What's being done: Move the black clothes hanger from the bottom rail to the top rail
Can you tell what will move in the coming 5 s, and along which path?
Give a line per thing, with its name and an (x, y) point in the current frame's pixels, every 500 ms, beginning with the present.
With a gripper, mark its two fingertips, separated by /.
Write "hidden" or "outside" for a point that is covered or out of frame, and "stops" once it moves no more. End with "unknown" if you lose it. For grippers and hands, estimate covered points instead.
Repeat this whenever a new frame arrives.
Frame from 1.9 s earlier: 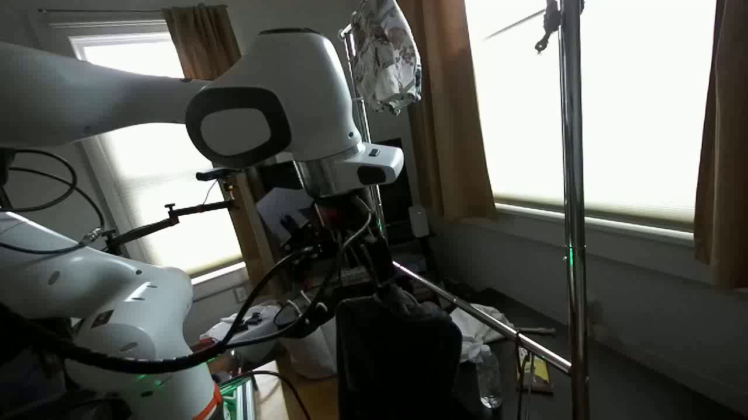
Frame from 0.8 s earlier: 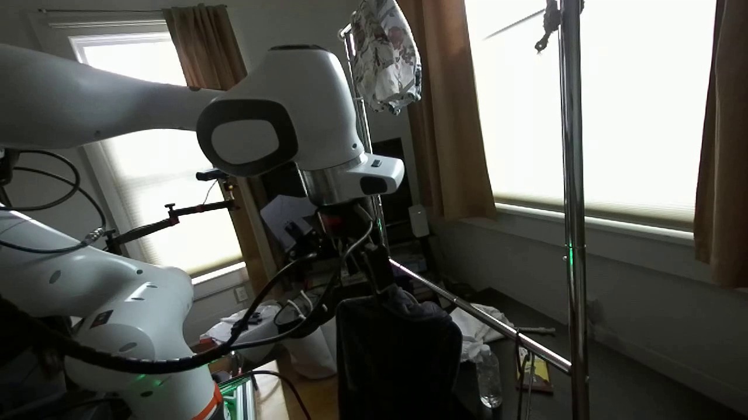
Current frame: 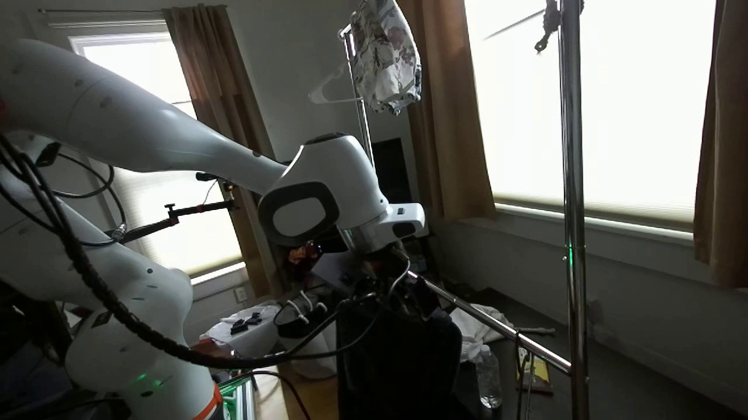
gripper: (430, 327)/(399, 310) (434, 332)/(403, 315) (447, 348)/(414, 332) outside/(440, 413) outside outside outside outside outside outside outside/(444, 408)

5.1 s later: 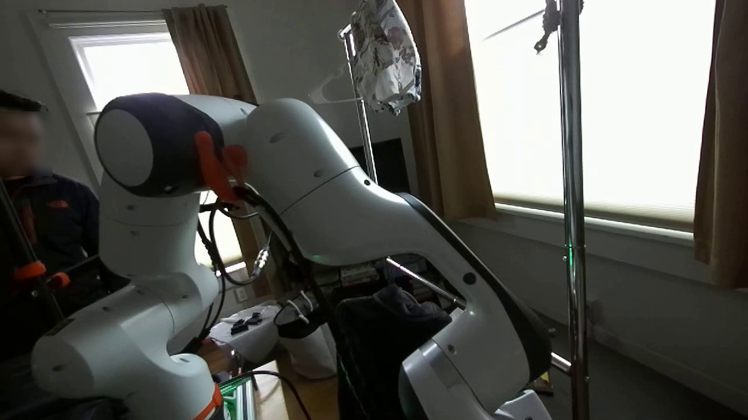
gripper: outside/(442, 409) outside/(442, 416) outside outside outside outside outside (485, 407)/(483, 407) (472, 397)/(471, 396) (450, 398)/(447, 397) (449, 404)/(439, 399)

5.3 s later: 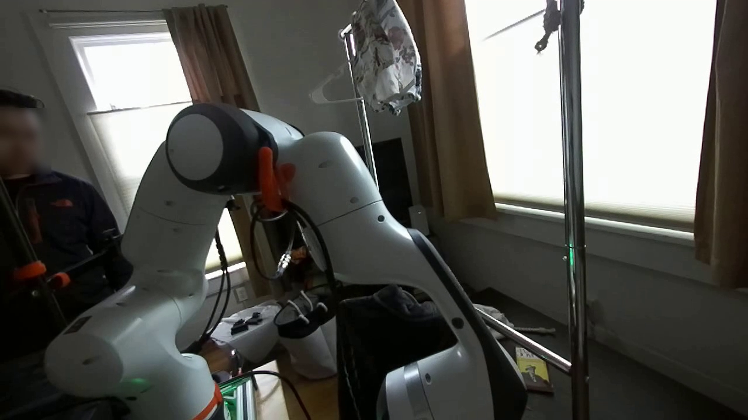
black clothes hanger: hidden hidden (432, 354) (439, 308) (462, 258) (499, 234) (519, 237) (556, 218) (541, 152) (465, 120) (448, 90)
gripper: (443, 403)/(440, 401) (422, 401)/(418, 399) (431, 371)/(427, 369) (424, 308)/(420, 306) (448, 260)/(444, 258) (479, 265)/(474, 263) (491, 268)/(486, 265) (518, 252)/(513, 250) (500, 196)/(495, 194) (435, 164)/(431, 163) (426, 134)/(422, 133)

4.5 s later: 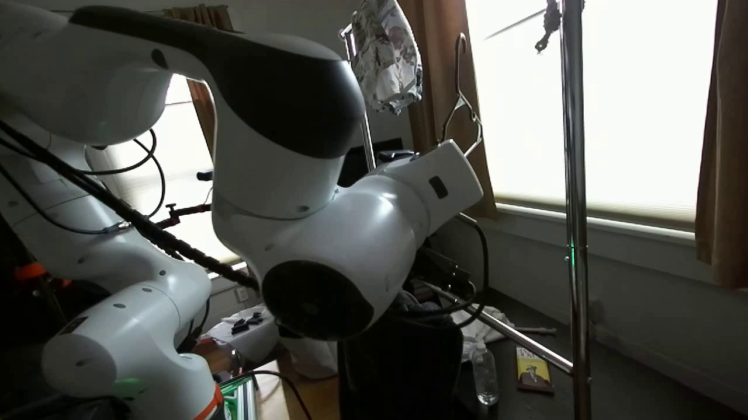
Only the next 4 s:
black clothes hanger: (460, 118) (447, 88) (434, 57) (422, 28) (421, 14) hidden hidden hidden hidden
gripper: (434, 161)/(430, 160) (426, 134)/(421, 133) (438, 91)/(433, 90) (419, 49)/(414, 50) (418, 41)/(414, 43) (436, 18)/(432, 20) (452, 34)/(445, 37) (478, 28)/(439, 41) (471, 51)/(418, 61)

